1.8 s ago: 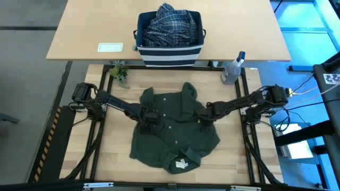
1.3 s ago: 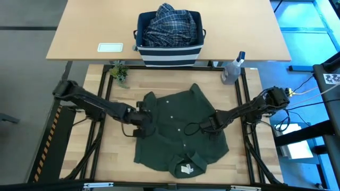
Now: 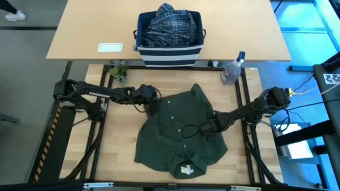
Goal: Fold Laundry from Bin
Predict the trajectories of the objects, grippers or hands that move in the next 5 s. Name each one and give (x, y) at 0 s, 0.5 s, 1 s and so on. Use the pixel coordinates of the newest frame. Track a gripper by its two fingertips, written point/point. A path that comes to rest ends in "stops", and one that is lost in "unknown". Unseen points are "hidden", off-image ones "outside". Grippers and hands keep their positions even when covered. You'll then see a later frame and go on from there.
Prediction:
robot's left gripper: (157, 96)/(161, 102) (155, 97)/(160, 101) (155, 100)/(156, 101) (145, 99)/(145, 99) (128, 108)/(128, 108) (128, 97)/(128, 97) (123, 102)/(123, 102) (130, 99)/(130, 99) (136, 91)/(138, 94) (139, 91)/(142, 95) (141, 92)/(145, 95)
robot's right gripper: (210, 130)/(210, 125) (210, 130)/(210, 125) (210, 130)/(210, 125) (210, 130)/(210, 125) (210, 130)/(210, 125) (210, 130)/(211, 126) (215, 132)/(216, 128) (217, 133)/(218, 128) (209, 128)/(210, 123) (197, 115)/(198, 111) (196, 114)/(197, 109)

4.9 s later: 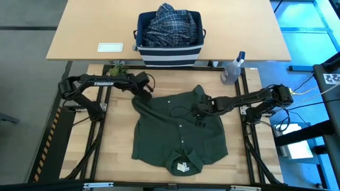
dark green button-up shirt: (177, 131) (177, 131) (177, 131) (177, 131) (177, 130) (178, 126) (176, 122) stops
robot's left gripper: (142, 92)/(146, 95) (141, 93)/(144, 95) (143, 93)/(143, 93) (144, 93)/(144, 93) (143, 92)/(143, 92) (142, 79)/(142, 79) (134, 80)/(134, 80) (135, 83)/(135, 83) (136, 83)/(136, 83) stops
robot's right gripper: (196, 114)/(197, 109) (195, 109)/(196, 104) (196, 89)/(199, 86) (197, 93)/(199, 90) (196, 90)/(197, 90) (200, 78)/(201, 78) (209, 78)/(209, 78) (209, 78)/(209, 78) (209, 79)/(209, 79) stops

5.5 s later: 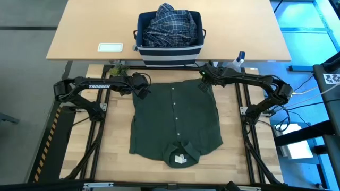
robot's left gripper: (135, 83)/(138, 85) (138, 80)/(141, 82) (142, 78)/(145, 81) (147, 83)/(149, 86) (147, 85)/(149, 88) (148, 88)/(150, 91) (148, 88)/(150, 91) (148, 88)/(150, 91) (149, 90)/(150, 94) (144, 91)/(146, 94) (141, 93)/(143, 96)
robot's right gripper: (207, 80)/(210, 77) (206, 78)/(209, 75) (204, 74)/(207, 71) (201, 82)/(204, 78) (200, 84)/(204, 80) (200, 85)/(203, 81) (200, 85)/(204, 81) (200, 85)/(203, 81) (201, 84)/(204, 80) (203, 85)/(207, 81) (203, 91)/(206, 86)

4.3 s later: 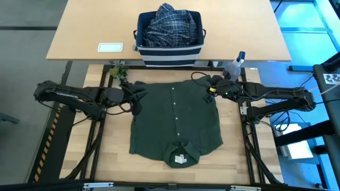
robot's left gripper: (145, 90)/(147, 93) (142, 91)/(144, 95) (138, 93)/(140, 96) (138, 95)/(140, 99) stops
robot's right gripper: (203, 84)/(207, 79) (203, 90)/(206, 85) (203, 92)/(206, 87) (203, 94)/(206, 90) (205, 96)/(208, 91) (203, 97)/(206, 93) stops

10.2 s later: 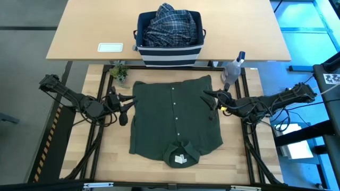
robot's left gripper: (136, 97)/(138, 101) (136, 97)/(138, 101) (136, 97)/(138, 101) (136, 97)/(138, 101) (136, 97)/(138, 101) (142, 100)/(143, 104) (148, 117)/(147, 121) (145, 134)/(144, 138) (145, 143)/(144, 147) (149, 150)/(146, 157) (149, 153)/(146, 160)
robot's right gripper: (200, 96)/(203, 91) (200, 96)/(203, 91) (200, 96)/(203, 91) (200, 97)/(203, 92) (200, 97)/(203, 92) (198, 100)/(201, 94) (196, 110)/(197, 104) (194, 123)/(193, 117) (198, 130)/(197, 125) (203, 143)/(202, 138) (208, 151)/(206, 146)

